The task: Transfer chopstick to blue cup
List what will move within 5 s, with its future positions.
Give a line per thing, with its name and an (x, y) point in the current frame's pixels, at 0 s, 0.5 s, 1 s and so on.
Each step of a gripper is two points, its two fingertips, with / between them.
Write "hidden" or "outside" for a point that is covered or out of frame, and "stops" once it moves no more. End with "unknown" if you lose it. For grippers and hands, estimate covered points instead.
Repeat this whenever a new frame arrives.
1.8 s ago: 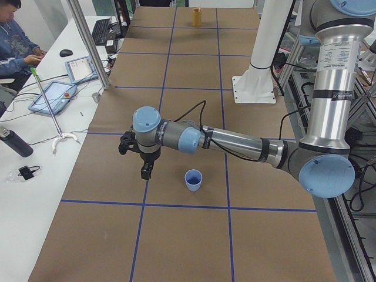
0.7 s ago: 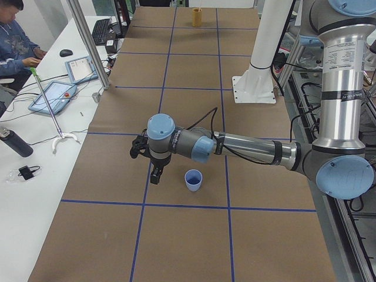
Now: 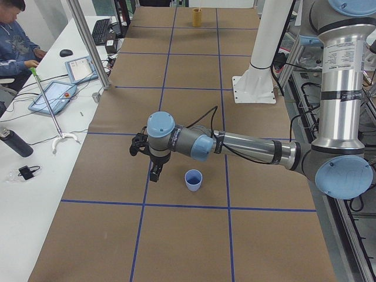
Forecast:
blue cup: (193, 180) (193, 180) (193, 180) (193, 180) (193, 180) (193, 180) (193, 180) (193, 180) (193, 179) (180, 158) (171, 123)
robot's left gripper: (156, 179)/(163, 160) (156, 179)/(163, 160) (156, 179)/(163, 161) (155, 179)/(163, 161) (157, 180)/(164, 162) (178, 188)/(180, 169) (190, 192)/(191, 174) (193, 194)/(194, 179) (193, 192)/(194, 183) (187, 173)/(187, 172) (162, 123)/(162, 122)
robot's right gripper: (182, 5)/(183, 1) (185, 6)/(185, 2) (189, 2)/outside (196, 1)/outside outside outside stops

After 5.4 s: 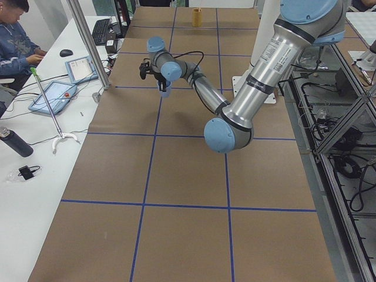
blue cup: (165, 89) (173, 78) (175, 79) stops
robot's left gripper: (165, 90)/(165, 90) (174, 78)/(174, 77) (175, 81)/(175, 81) (176, 82)/(176, 82) (175, 82)/(175, 77) (173, 83)/(173, 73) (173, 85)/(172, 75) stops
robot's right gripper: outside outside (193, 0)/outside (193, 1)/outside (193, 0)/outside outside outside stops

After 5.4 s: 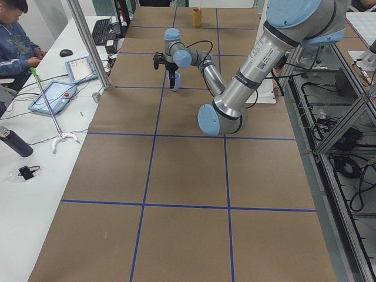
pink chopstick: (199, 12) (199, 12) (199, 11) (197, 8) (195, 5) (194, 2) (191, 1) (181, 4) (171, 7) (170, 21) (168, 35)
robot's left gripper: (172, 88)/(172, 78) (172, 89)/(172, 79) (172, 89)/(172, 79) (172, 90)/(172, 80) (173, 92)/(173, 81) (172, 96)/(172, 85) (172, 97)/(172, 86) (172, 98)/(172, 87) (167, 105)/(169, 94) (165, 116)/(168, 105) (162, 118)/(165, 106)
robot's right gripper: outside outside (203, 0)/outside outside outside outside outside outside outside (167, 14)/(168, 14) (164, 29)/(165, 29)

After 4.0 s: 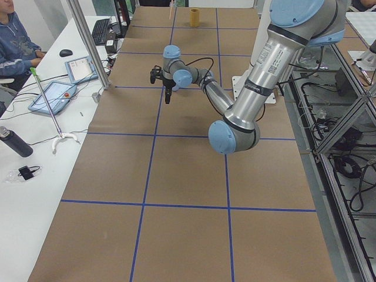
pink chopstick: (172, 6) (170, 20) (168, 34) (166, 48) (169, 57) (172, 65) (173, 68) stops
robot's left gripper: (167, 104)/(169, 93) (165, 116)/(168, 105) (162, 118)/(166, 106) (163, 117)/(166, 106) (164, 118)/(166, 106) (164, 119)/(166, 107) (163, 119)/(165, 107) (158, 124)/(161, 112) (151, 135)/(157, 122) (151, 139)/(157, 126) (146, 149)/(153, 135)
robot's right gripper: outside (168, 13)/(168, 13) (164, 29)/(165, 28) (164, 39)/(165, 38) (169, 47)/(170, 46) (172, 52)/(173, 51) (171, 46)/(177, 42) (171, 31)/(175, 26) (172, 24)/(174, 19) (172, 22)/(173, 18) (173, 15)/(174, 11)

